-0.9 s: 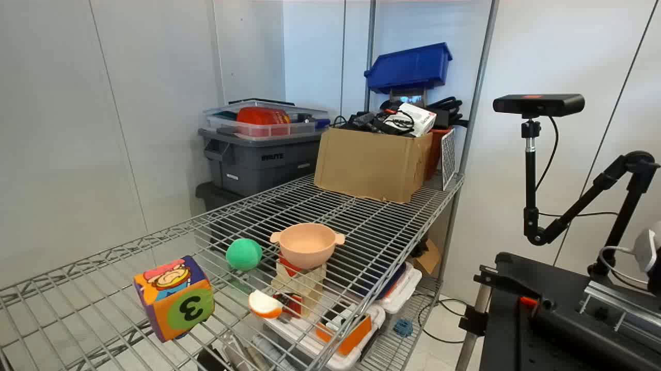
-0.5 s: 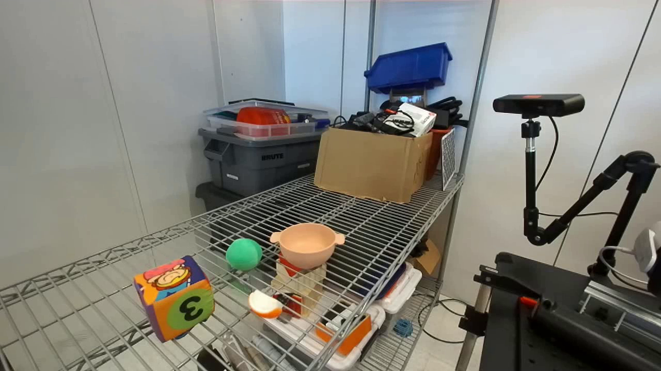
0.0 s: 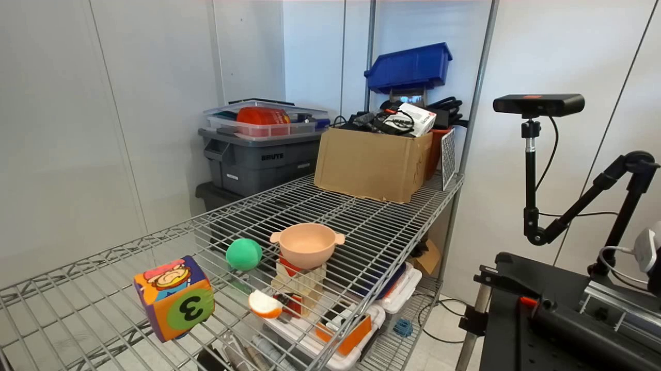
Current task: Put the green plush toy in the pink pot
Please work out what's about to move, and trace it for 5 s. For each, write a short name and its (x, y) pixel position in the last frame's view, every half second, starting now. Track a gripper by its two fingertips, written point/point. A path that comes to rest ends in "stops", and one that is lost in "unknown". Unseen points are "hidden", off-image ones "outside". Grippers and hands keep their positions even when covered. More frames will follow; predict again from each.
gripper: outside outside outside outside (555, 38)/(532, 37) (454, 122)/(413, 125) (365, 166)/(316, 164) (293, 217)/(240, 214) (265, 230)/(221, 223) (258, 246)/(218, 238) (250, 256)/(225, 252)

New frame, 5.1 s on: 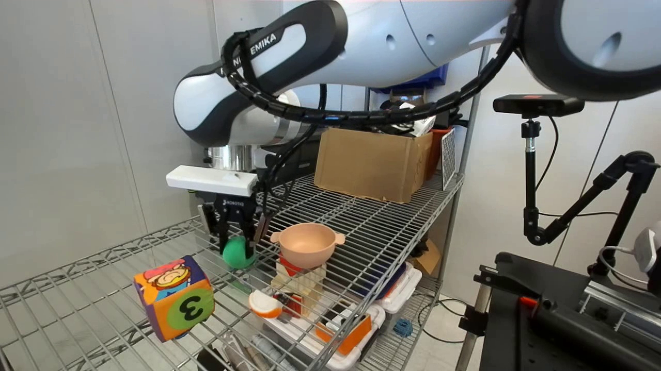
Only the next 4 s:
green plush ball: (239, 253) (240, 247) (263, 213) (291, 222) (319, 237) (329, 242) stops
pink pot: (308, 244) (308, 244) (308, 244) (308, 245) (309, 245) (317, 246) (323, 247) stops
gripper: (249, 255)/(227, 252) (244, 249)/(234, 248) (265, 213)/(257, 213) (297, 217)/(289, 217) (323, 238)/(316, 239) (345, 240)/(321, 247) (357, 221)/(316, 233) (347, 189)/(303, 195) (355, 177)/(308, 183)

